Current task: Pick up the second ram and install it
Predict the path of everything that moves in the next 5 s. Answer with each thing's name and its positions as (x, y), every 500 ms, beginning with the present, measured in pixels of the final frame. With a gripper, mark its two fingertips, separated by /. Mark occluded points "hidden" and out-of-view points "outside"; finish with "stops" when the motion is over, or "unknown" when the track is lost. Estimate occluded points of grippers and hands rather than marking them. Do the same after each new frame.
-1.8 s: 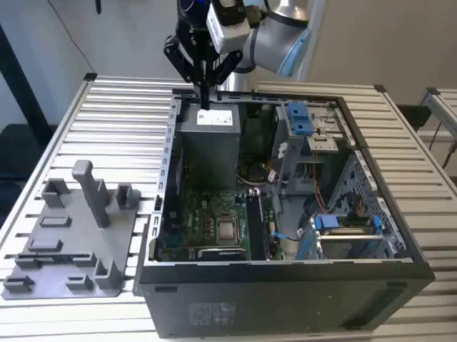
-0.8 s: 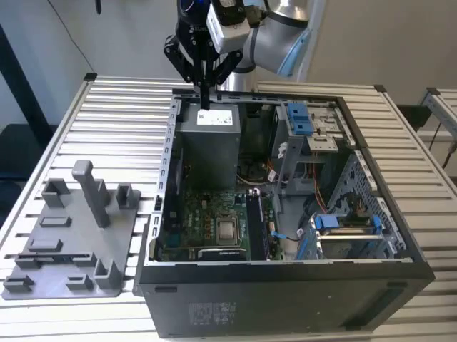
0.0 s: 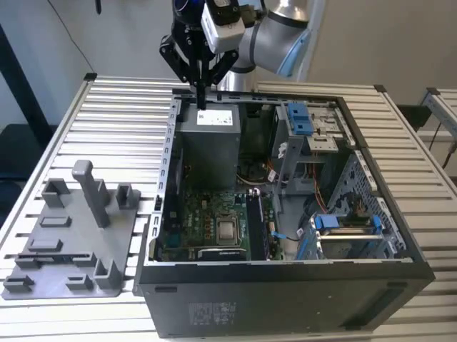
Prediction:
black robot gripper: (199, 109)/(204, 109) (197, 109)/(202, 109) (195, 109)/(199, 109) (191, 109)/(196, 109) (187, 108)/(192, 108) (183, 108)/(188, 108) (178, 108)/(182, 108) (174, 108)/(178, 108) (170, 108)/(175, 108) (167, 108)/(171, 108) (163, 108)/(167, 108)

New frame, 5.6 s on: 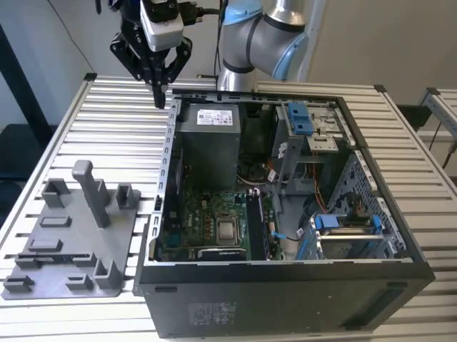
black robot gripper: (158, 108)/(162, 108) (152, 108)/(156, 108) (146, 108)/(150, 108) (140, 108)/(144, 108) (134, 108)/(139, 108) (128, 108)/(133, 108) (122, 108)/(127, 108) (116, 108)/(121, 108) (111, 108)/(115, 108) (107, 108)/(111, 108) (104, 108)/(108, 108)

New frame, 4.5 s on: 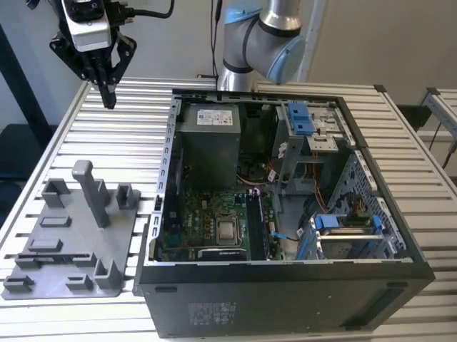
black robot gripper: (107, 108)/(111, 108) (104, 108)/(108, 108) (101, 108)/(105, 108) (97, 108)/(102, 108) (92, 108)/(97, 108) (87, 107)/(92, 108) (82, 107)/(86, 108) (77, 107)/(81, 108) (72, 107)/(76, 108) (66, 107)/(70, 108) (59, 107)/(63, 108)

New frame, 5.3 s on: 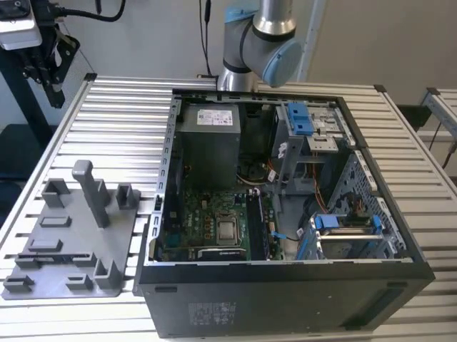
black robot gripper: (54, 107)/(59, 108) (48, 107)/(52, 108) (44, 107)/(49, 108) (43, 107)/(47, 108) (43, 107)/(47, 108) (42, 108)/(47, 109) (40, 112)/(44, 113) (38, 116)/(42, 116) (36, 120)/(40, 120) (34, 124)/(38, 125) (32, 129)/(36, 129)

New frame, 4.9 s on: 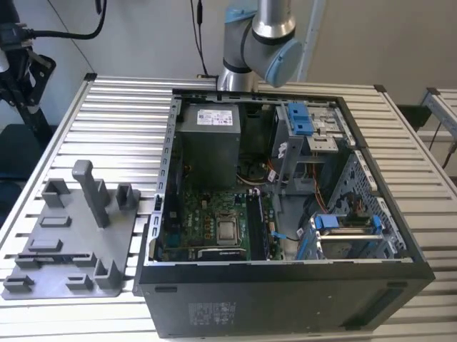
black robot gripper: (32, 128)/(36, 128) (30, 133)/(34, 134) (27, 138)/(32, 139) (25, 145)/(29, 145) (21, 152)/(26, 153) (17, 161)/(22, 161) (14, 170)/(18, 171) (13, 172)/(17, 173) stops

